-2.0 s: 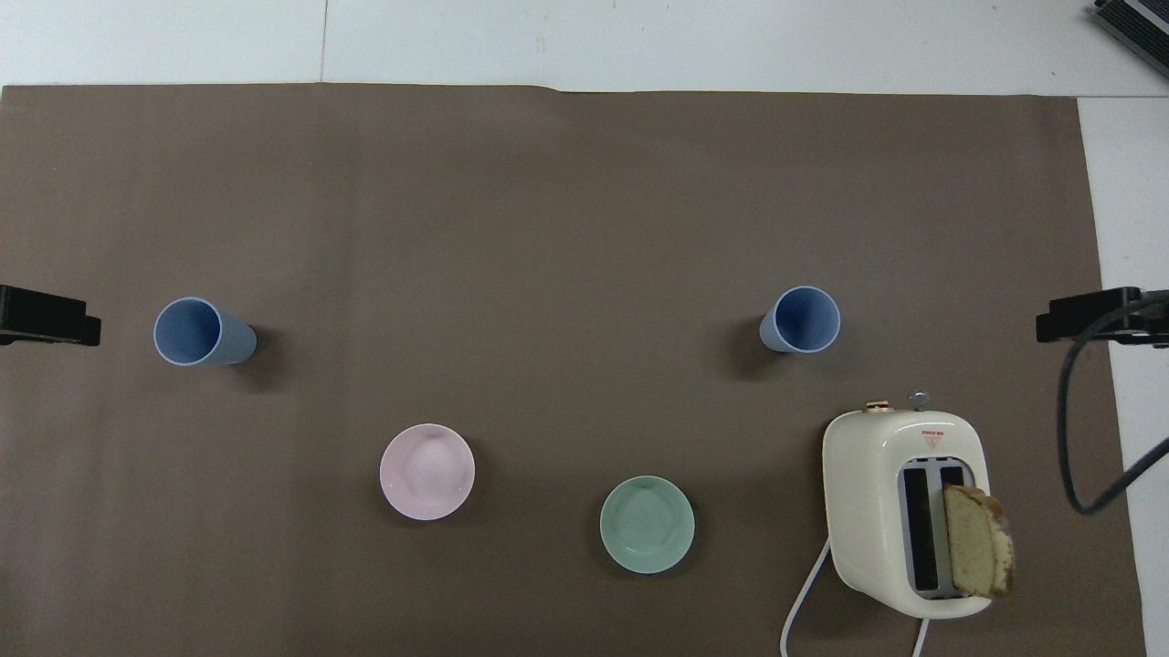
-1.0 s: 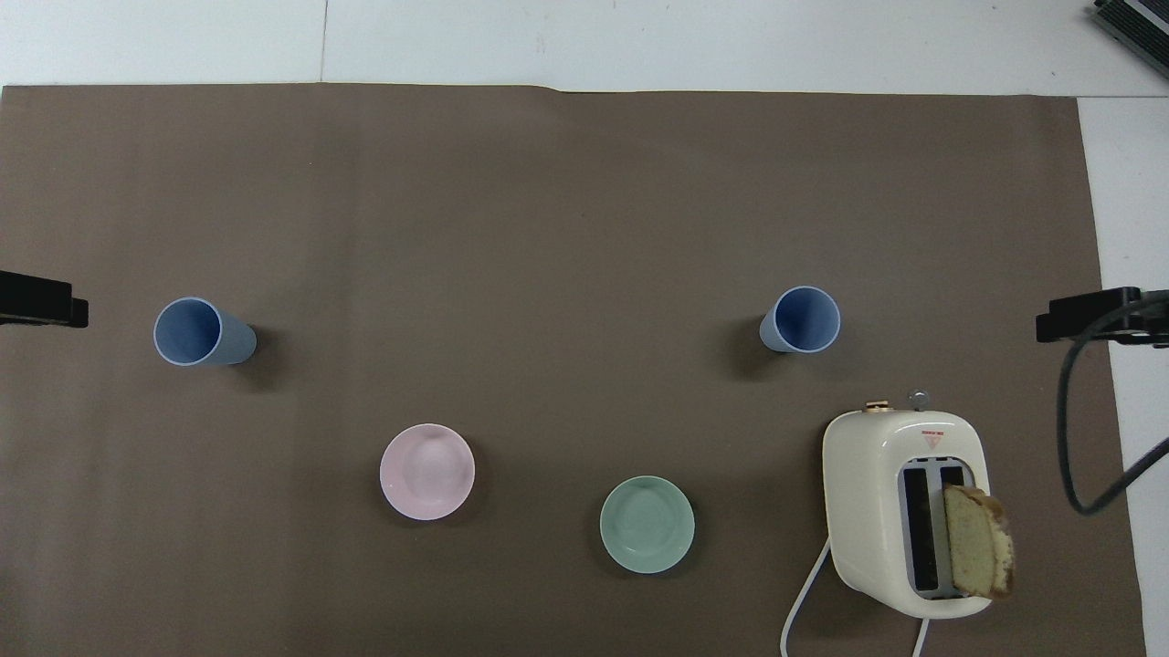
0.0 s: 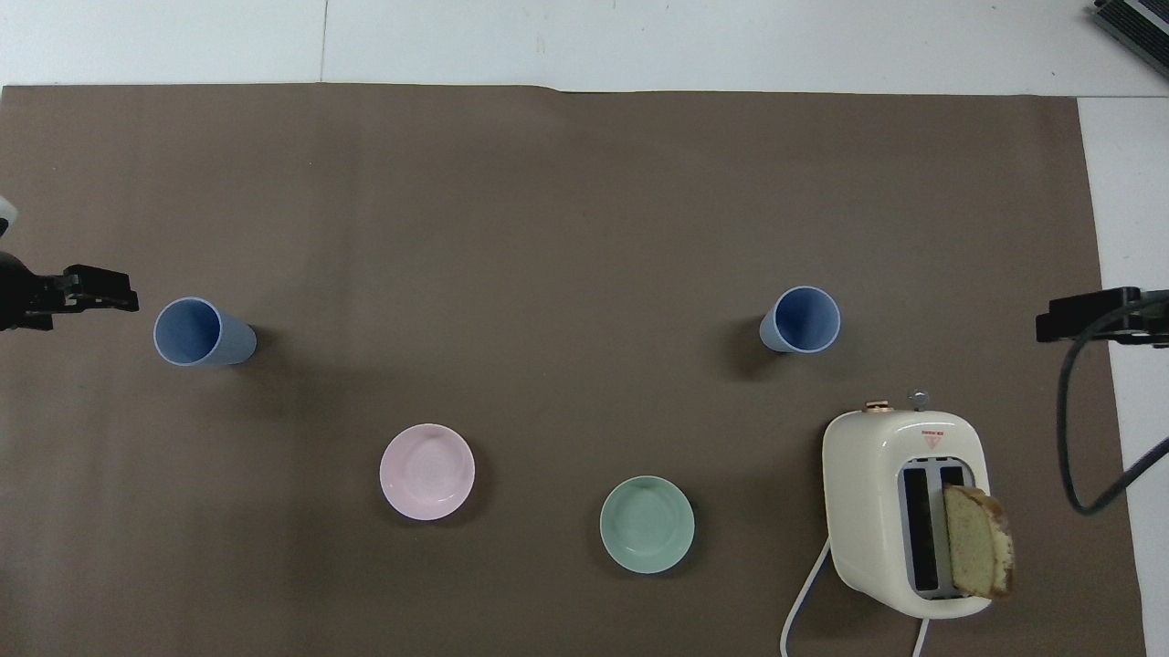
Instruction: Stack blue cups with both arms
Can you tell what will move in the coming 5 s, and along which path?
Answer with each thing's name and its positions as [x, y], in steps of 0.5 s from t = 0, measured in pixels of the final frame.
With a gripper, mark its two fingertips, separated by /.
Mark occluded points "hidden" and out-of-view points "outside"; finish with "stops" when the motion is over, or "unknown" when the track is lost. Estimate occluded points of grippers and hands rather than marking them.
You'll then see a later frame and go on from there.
blue cup: [203, 332] [203, 332] [203, 329] [202, 299] [270, 262] [436, 271] [533, 303] [556, 322] stops
robot's left gripper: [118, 303]/[34, 322] [180, 325]/[108, 341] [175, 330]/[138, 338] [153, 311]/[149, 312] [213, 259]/[209, 260] [403, 279]/[399, 280] [505, 308]/[501, 309] [523, 330]/[519, 331] [525, 317]/[498, 324] [468, 275]/[398, 296] [312, 282]/[230, 298]
robot's right gripper: [1155, 333]/[1046, 328] [1155, 333]/[1046, 328] [1156, 333]/[1047, 328] [1156, 333]/[1047, 328] [1156, 333]/[1047, 328] [1156, 333]/[1047, 328] [1140, 335]/[1033, 330] [1061, 312]/[967, 310] [938, 309]/[861, 309] [898, 313]/[827, 312] [887, 310]/[818, 309]

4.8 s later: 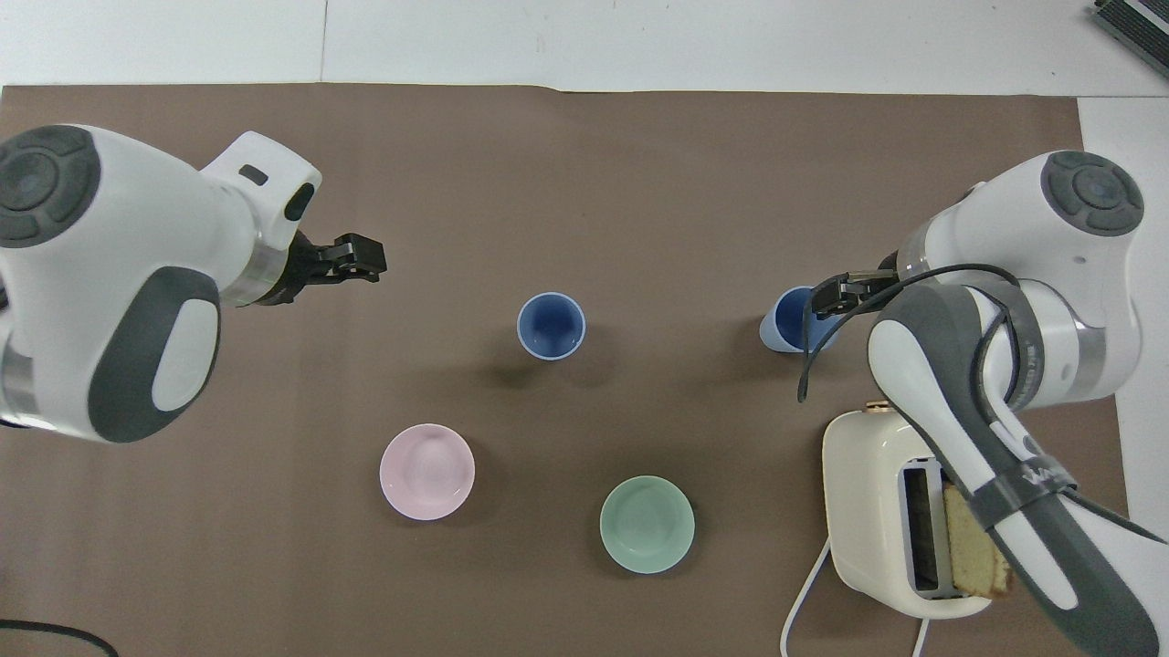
blue cup: [800, 321] [800, 321] [796, 317] [788, 303] [763, 275] [683, 267] [604, 291] [560, 304] [553, 302] [553, 307] [549, 315]
robot's left gripper: [367, 271]/[289, 292] [229, 290]/[144, 299] [127, 300]/[30, 300] [74, 307]/outside [55, 324]/outside [9, 334]/outside [12, 336]/outside [14, 345]/outside [42, 330]/outside stops
robot's right gripper: [892, 312]/[822, 312] [873, 312]/[808, 311] [839, 315]/[817, 315] [821, 312]/[818, 312] [804, 280]/[800, 279] [719, 277]/[714, 277] [646, 293]/[642, 293] [599, 310]/[595, 310] [593, 302]/[589, 302] [595, 312]/[591, 312] [583, 315]/[579, 315]

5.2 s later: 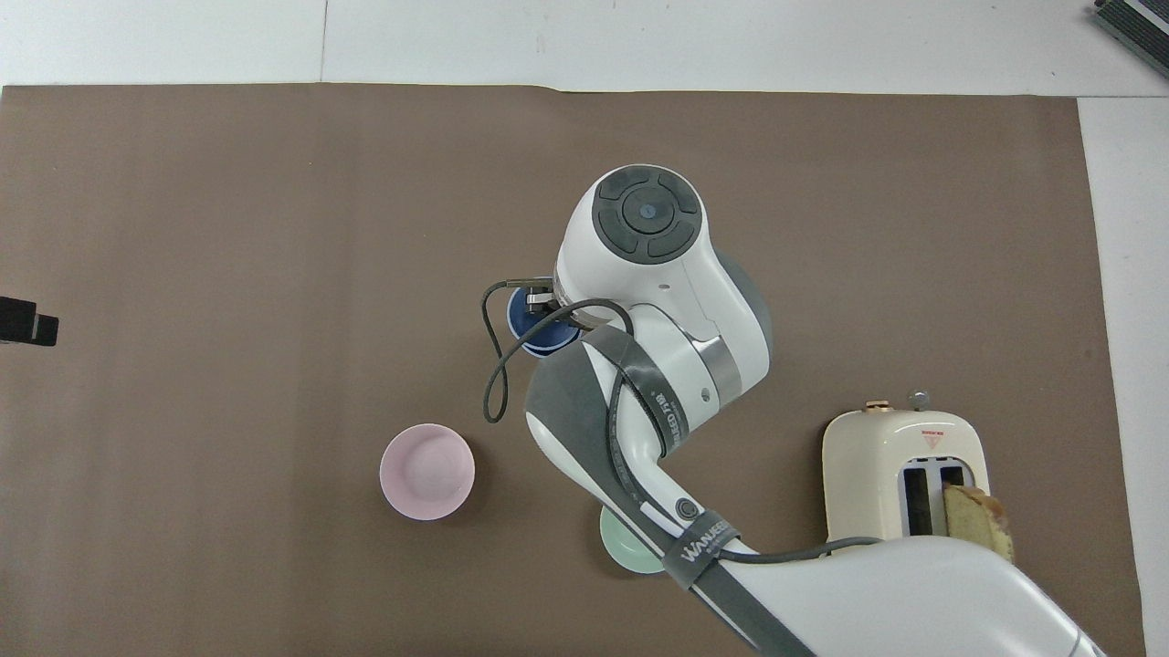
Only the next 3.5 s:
robot's right gripper: [582, 318]/[576, 318] [612, 317]/[554, 314] [710, 285]/[630, 284] [908, 253]/[815, 260] [1052, 251]/[943, 255] [1072, 282]/[963, 273] [1103, 303]/[990, 294] [1146, 300]/[1033, 291]

